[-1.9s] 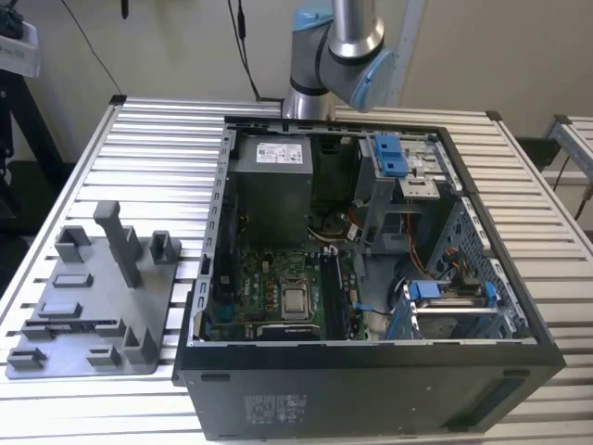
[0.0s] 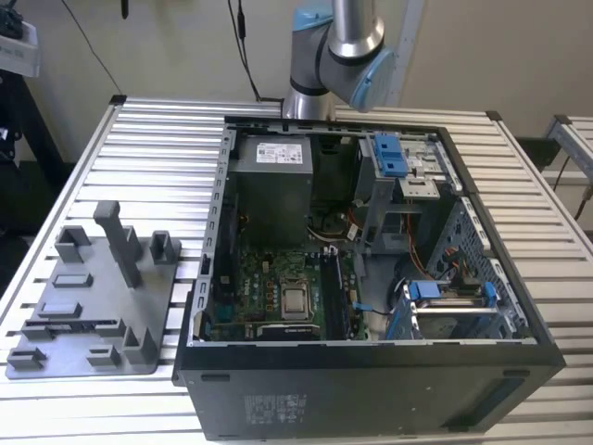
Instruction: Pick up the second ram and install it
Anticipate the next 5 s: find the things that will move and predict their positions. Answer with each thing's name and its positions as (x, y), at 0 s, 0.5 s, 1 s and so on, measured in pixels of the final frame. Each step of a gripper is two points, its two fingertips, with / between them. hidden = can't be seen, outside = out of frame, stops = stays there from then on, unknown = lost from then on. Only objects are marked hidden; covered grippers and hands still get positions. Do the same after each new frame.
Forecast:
black two-finger gripper: (24, 197)/(0, 235) (24, 197)/(0, 235) (24, 197)/(0, 235) (25, 198)/(1, 237) (28, 201)/(4, 240) (31, 205)/(7, 244) (34, 209)/(11, 248) (36, 212)/(13, 252) (38, 215)/(15, 255) (42, 219)/(20, 259) (45, 224)/(25, 263)

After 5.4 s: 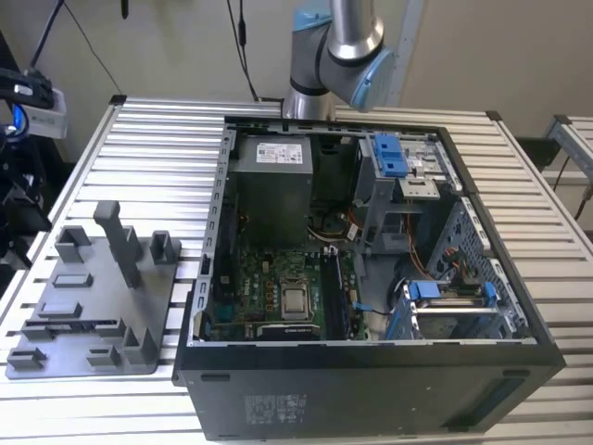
black two-finger gripper: (48, 228)/(29, 266) (53, 234)/(33, 272) (56, 240)/(37, 278) (58, 245)/(40, 282) (58, 249)/(42, 286) (59, 252)/(45, 289) (60, 256)/(47, 293) (63, 261)/(50, 298) (65, 266)/(54, 302) (67, 271)/(56, 306) (69, 275)/(59, 311)

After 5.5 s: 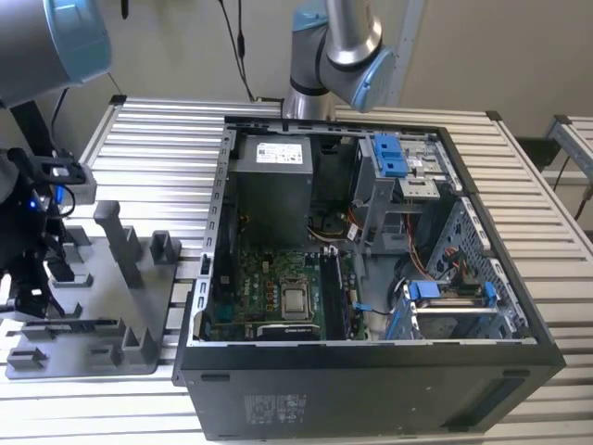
black two-finger gripper: (71, 280)/(62, 315) (73, 285)/(63, 321) (74, 291)/(64, 327) (75, 295)/(66, 331) (77, 297)/(67, 333) (80, 302)/(69, 336) (81, 305)/(70, 337) (81, 307)/(71, 337) (80, 311)/(72, 335) (79, 314)/(73, 331) (78, 318)/(74, 328)

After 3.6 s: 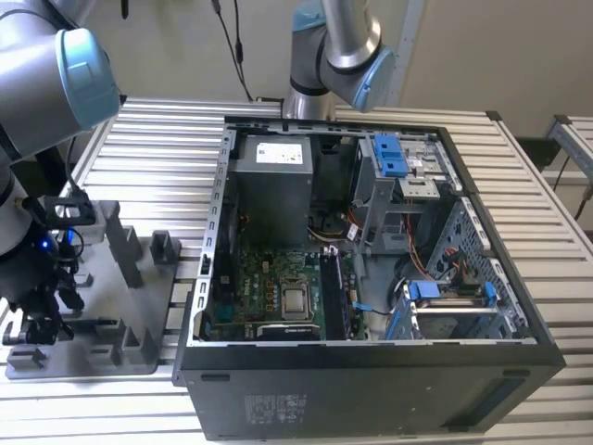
RAM stick: (72, 327) (73, 326) (73, 324) (74, 322) (73, 321) (72, 319) (71, 318) (70, 317) (68, 314) (66, 310) (63, 306)
black two-finger gripper: (82, 308)/(71, 337) (80, 311)/(72, 334) (79, 315)/(74, 330) (77, 318)/(75, 327) (76, 319)/(75, 325) (75, 318)/(74, 323) (74, 316)/(73, 322) (74, 315)/(72, 320) (72, 312)/(70, 317) (70, 308)/(68, 313) (68, 304)/(66, 309)

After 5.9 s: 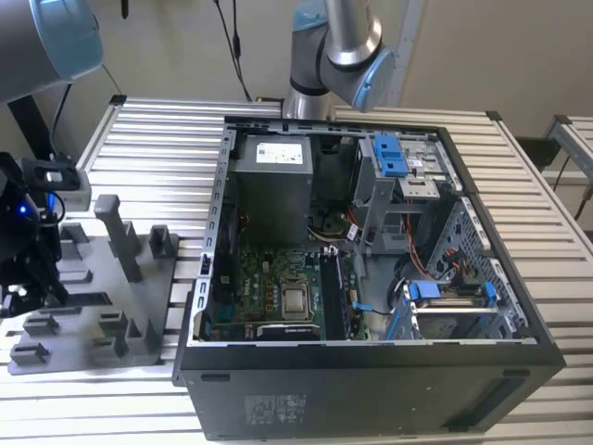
RAM stick: (59, 300) (56, 296) (54, 292) (52, 289) (51, 286) (50, 285) (50, 285) (49, 285) (47, 281) (43, 274) (39, 268)
black two-finger gripper: (66, 298)/(63, 303) (63, 293)/(60, 299) (60, 289)/(58, 295) (58, 285)/(56, 291) (57, 282)/(54, 288) (56, 281)/(53, 288) (55, 281)/(53, 287) (55, 280)/(52, 287) (52, 276)/(49, 283) (48, 270)/(45, 277) (44, 264)/(41, 270)

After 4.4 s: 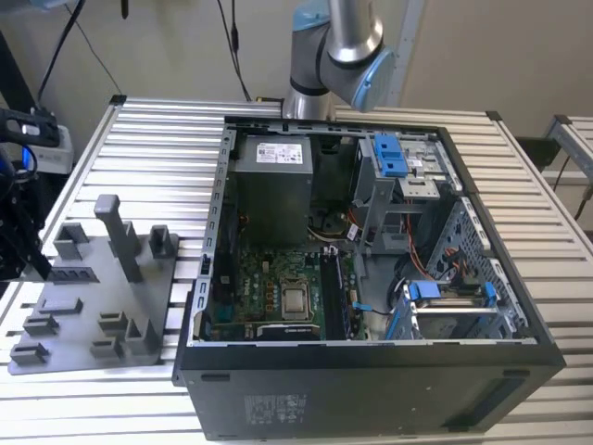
RAM stick: (44, 275) (39, 269) (35, 262) (31, 254) (26, 246) (20, 236) (14, 224) (9, 210) (4, 195) (2, 189) (3, 189)
black two-finger gripper: (49, 272)/(45, 278) (45, 265)/(41, 272) (41, 259)/(37, 265) (36, 251)/(32, 258) (30, 244)/(26, 250) (23, 233)/(19, 239) (17, 223)/(13, 230) outside outside outside outside

